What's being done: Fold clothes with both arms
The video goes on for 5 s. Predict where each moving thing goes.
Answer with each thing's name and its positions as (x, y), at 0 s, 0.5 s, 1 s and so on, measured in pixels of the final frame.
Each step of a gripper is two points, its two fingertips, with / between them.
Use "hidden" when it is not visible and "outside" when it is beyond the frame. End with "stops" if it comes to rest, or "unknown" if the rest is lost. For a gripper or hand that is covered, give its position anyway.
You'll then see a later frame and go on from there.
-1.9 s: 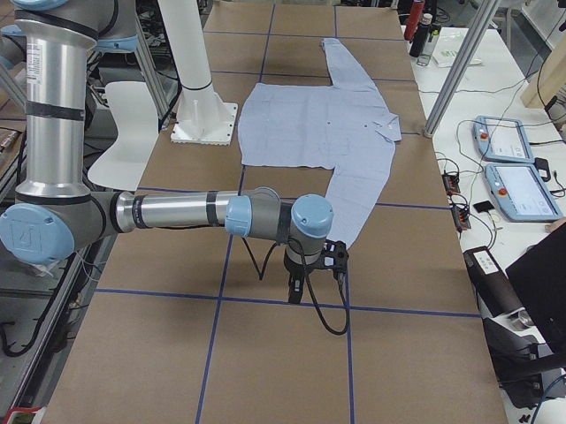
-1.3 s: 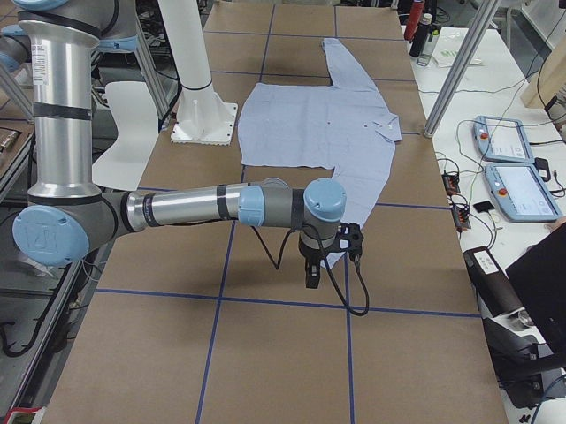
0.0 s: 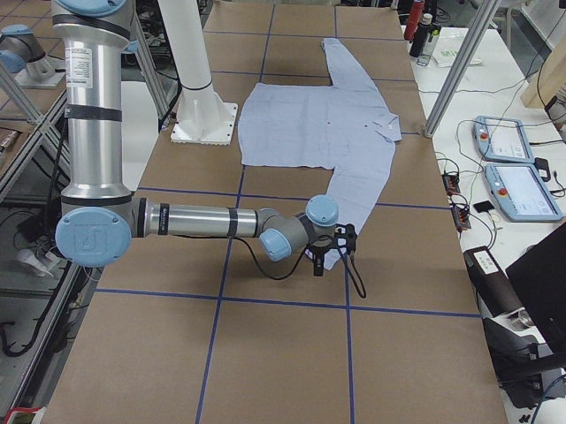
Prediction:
robot's right gripper: (317, 246)/(317, 271) (314, 241)/(314, 265) (312, 240)/(312, 262) (311, 243)/(311, 261) (311, 247)/(311, 259) (311, 251)/(311, 256) (311, 252)/(311, 257) (310, 252)/(310, 259) (310, 252)/(310, 260) stops

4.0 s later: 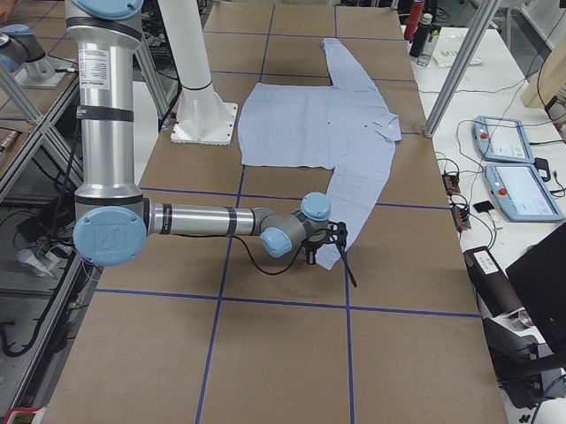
robot's right gripper: (310, 252)/(310, 260) (310, 253)/(310, 260) (310, 256)/(310, 256) (311, 251)/(311, 251) (315, 242)/(315, 242) (314, 246)/(314, 248) (313, 240)/(312, 256) (311, 245)/(310, 259) (310, 248)/(309, 262) stops

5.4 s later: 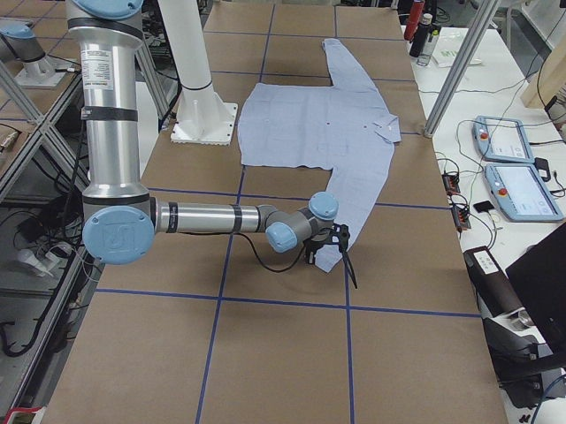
light blue long-sleeved shirt: (323, 138) (323, 138) (322, 135) (322, 130) (321, 126) stops
robot's right gripper: (308, 253)/(308, 260) (311, 255)/(311, 256) (322, 222)/(322, 223) (339, 155)/(339, 155) (351, 102)/(351, 103) (355, 88)/(355, 88) (350, 93)/(350, 93) (343, 98)/(344, 98) (342, 99)/(343, 100) (341, 90)/(344, 92) (334, 76)/(343, 84)

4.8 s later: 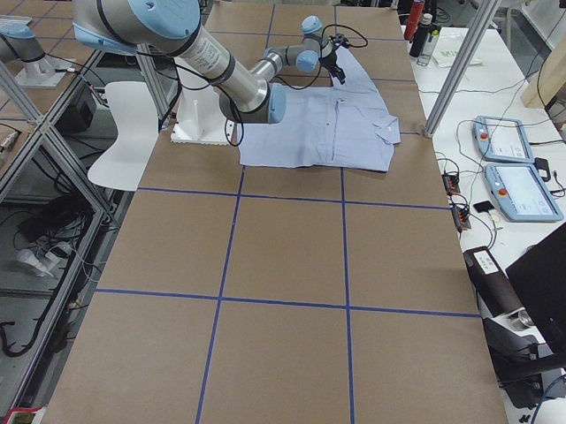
robot's left gripper: outside outside outside/(336, 4) (338, 10)/(338, 18) (337, 23)/(338, 31) (338, 32)/(339, 39) (337, 35)/(338, 41) (336, 38)/(337, 43) (336, 40)/(336, 42) (336, 41)/(336, 41) (342, 36)/(342, 36)
robot's right gripper: (336, 77)/(343, 84) (332, 73)/(342, 82) (329, 82)/(337, 93) (322, 102)/(328, 116) (318, 110)/(323, 125) (319, 110)/(323, 125) (319, 110)/(323, 125) (319, 111)/(324, 125) (319, 111)/(324, 125) stops

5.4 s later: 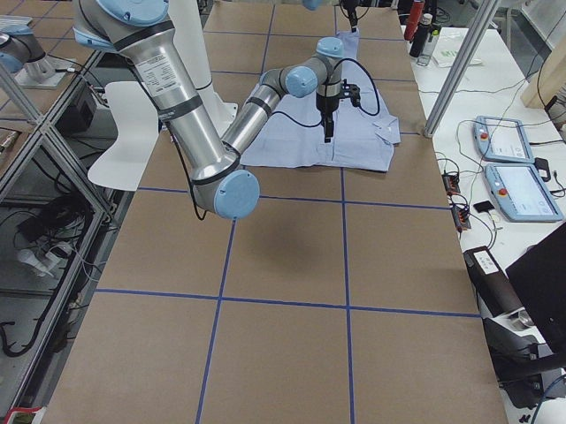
robot's left gripper: (354, 32)/(354, 32) (360, 45)/(360, 45) (359, 64)/(359, 64) (358, 73)/(358, 73) (353, 93)/(353, 93) (340, 120)/(340, 120) (319, 134)/(320, 135) (317, 127)/(321, 130) (318, 103)/(322, 107) (314, 76)/(316, 82) (313, 64)/(316, 70)
robot's right gripper: (324, 127)/(327, 143) (324, 148)/(329, 164) (326, 154)/(331, 172) (326, 156)/(332, 174) (326, 156)/(332, 174) (326, 159)/(331, 177) (327, 159)/(332, 177) (328, 155)/(333, 173) (320, 153)/(324, 172) (297, 150)/(298, 169) (267, 144)/(265, 161)

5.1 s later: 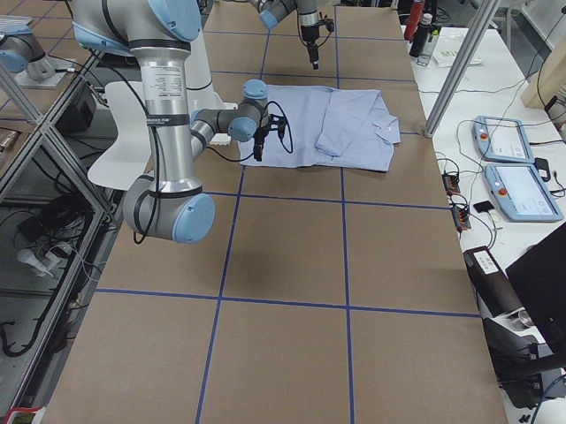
robot's left gripper: (313, 64)/(316, 70) (312, 63)/(315, 70) (312, 64)/(314, 70) (311, 65)/(314, 71) (311, 65)/(314, 71) (311, 65)/(314, 71) (311, 65)/(314, 71) (311, 65)/(314, 71) (311, 65)/(314, 71) (304, 66)/(307, 73) (278, 77)/(281, 85)
robot's right gripper: (262, 144)/(260, 161) (250, 145)/(248, 161) (247, 147)/(244, 163) (245, 152)/(243, 167) (244, 155)/(241, 168) (242, 158)/(241, 167) (242, 159)/(241, 166) (242, 162)/(241, 164) (243, 159)/(243, 159) (248, 150)/(248, 150) (252, 141)/(252, 142)

